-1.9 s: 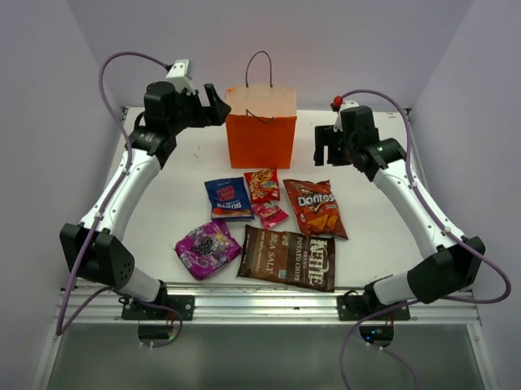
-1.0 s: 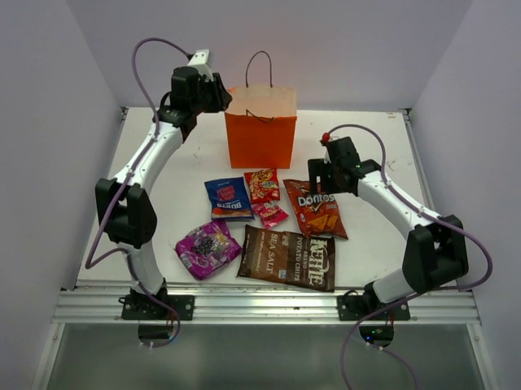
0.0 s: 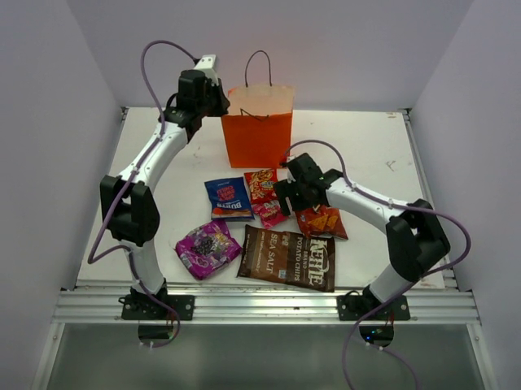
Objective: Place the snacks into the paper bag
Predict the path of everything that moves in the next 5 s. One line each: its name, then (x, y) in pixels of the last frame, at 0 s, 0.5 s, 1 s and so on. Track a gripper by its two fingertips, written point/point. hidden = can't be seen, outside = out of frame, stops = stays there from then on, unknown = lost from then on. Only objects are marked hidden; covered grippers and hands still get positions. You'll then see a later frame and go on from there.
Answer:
brown Kettle chips bag: (287, 258) (284, 260) (276, 259) (279, 248) (308, 202) (304, 120) (279, 59) (249, 58) (248, 81) (248, 89) hidden
purple snack bag: (208, 249) (205, 249) (199, 249) stops
robot's right gripper: (283, 212)/(303, 205) (261, 241)/(277, 228) (250, 253)/(258, 245) (263, 247)/(263, 246) (303, 174)/(304, 173) (297, 88)/(298, 87) (277, 21)/(278, 20) (246, 34)/(247, 34) (243, 69)/(244, 69) (242, 66)/(254, 65) (274, 89)/(295, 86)

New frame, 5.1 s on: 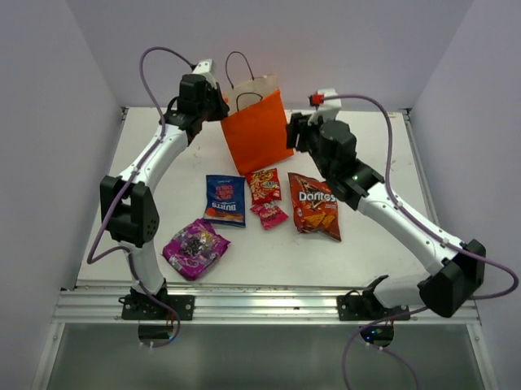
red Doritos bag: (314, 206) (314, 206) (315, 206) (294, 166) (269, 89) (267, 50) (264, 86) (266, 103) (263, 109) (259, 119) (258, 122)
robot's right gripper: (287, 124)/(307, 121) (291, 188)/(307, 185) (288, 200)/(291, 199) (301, 181)/(301, 181) (278, 38)/(278, 38) (283, 19)/(283, 19) (264, 72)/(264, 72) (251, 103)/(251, 103) (250, 106)/(250, 106) (244, 91)/(269, 81) (204, 223)/(215, 205)

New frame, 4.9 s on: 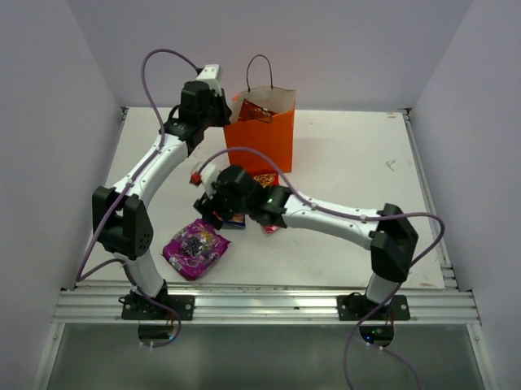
purple snack bag: (195, 249) (195, 249) (195, 250) (224, 229) (263, 128) (271, 95) (270, 97) (272, 117) stops
robot's right gripper: (205, 215)/(216, 197) (199, 236)/(209, 219) (206, 242)/(206, 241) (226, 227)/(226, 227) (275, 106)/(275, 106) (292, 54)/(292, 54) (278, 82)/(278, 82) (285, 102)/(285, 102) (263, 98)/(284, 88) (231, 162)/(247, 145) (211, 218)/(221, 202)

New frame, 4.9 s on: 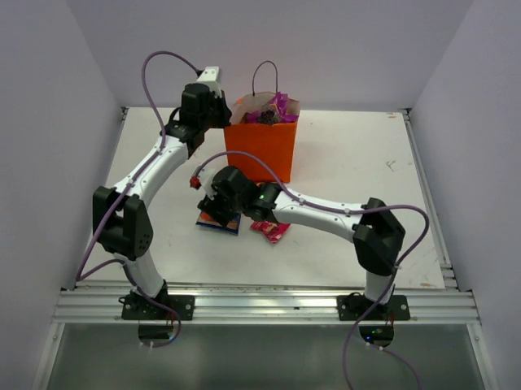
blue Burts chips bag: (223, 204) (221, 206) (218, 206) (215, 208) (217, 209) (259, 224) (257, 129) (256, 91) (261, 106) (256, 89) (255, 90)
small red snack packet: (264, 197) (265, 197) (265, 197) (265, 197) (265, 197) (284, 209) (291, 209) stops
robot's right gripper: (214, 215)/(224, 199) (203, 222)/(213, 205) (197, 224)/(210, 206) (200, 220)/(208, 210) (205, 218)/(206, 218) (247, 229)/(247, 228) (272, 103)/(273, 103) (230, 83)/(231, 83) (245, 120)/(246, 119) (241, 78)/(242, 78) (238, 78)/(238, 78)

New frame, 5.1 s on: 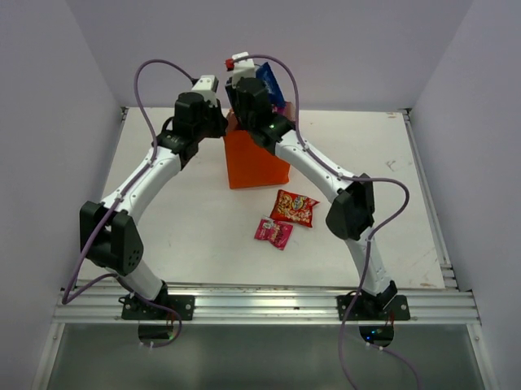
blue Burts chips bag: (256, 93) (271, 113) (261, 121) (260, 119) (260, 119) (259, 119) (259, 119) (259, 119) (259, 119) (259, 121) (257, 132)
small red snack packet: (294, 208) (294, 208) (294, 208) (294, 208) (294, 208) (293, 211) (298, 216) (296, 206) (295, 148) (261, 79) (259, 121)
robot's right gripper: (239, 89)/(240, 89) (254, 122)/(255, 122) (250, 116)/(274, 108) (294, 184)/(317, 177) (284, 205)/(303, 198) (286, 202)/(294, 200) (287, 217)/(311, 209) (289, 213)/(290, 213) (305, 145)/(308, 144) (262, 85)/(264, 84) (259, 124)/(261, 124)

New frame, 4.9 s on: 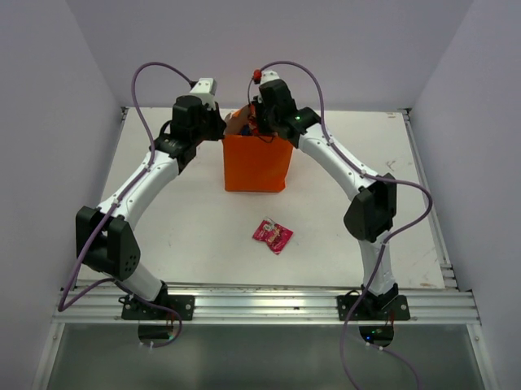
small red snack packet: (259, 120) (257, 126) (256, 128) (256, 128) (255, 128) (255, 128) (255, 128) (252, 130) stops
small pink candy packet: (273, 235) (273, 235) (273, 235) (272, 235) (267, 233) (272, 215) (272, 117) (249, 123) (257, 126) stops
robot's right gripper: (259, 124)/(261, 123) (252, 131)/(258, 130) (280, 112)/(307, 103) (271, 242)/(288, 228) (256, 240)/(270, 229) (274, 227)/(274, 227) (278, 121)/(278, 121) (248, 129)/(270, 116) (281, 94)/(309, 86) (297, 120)/(320, 115) (291, 123)/(314, 119)

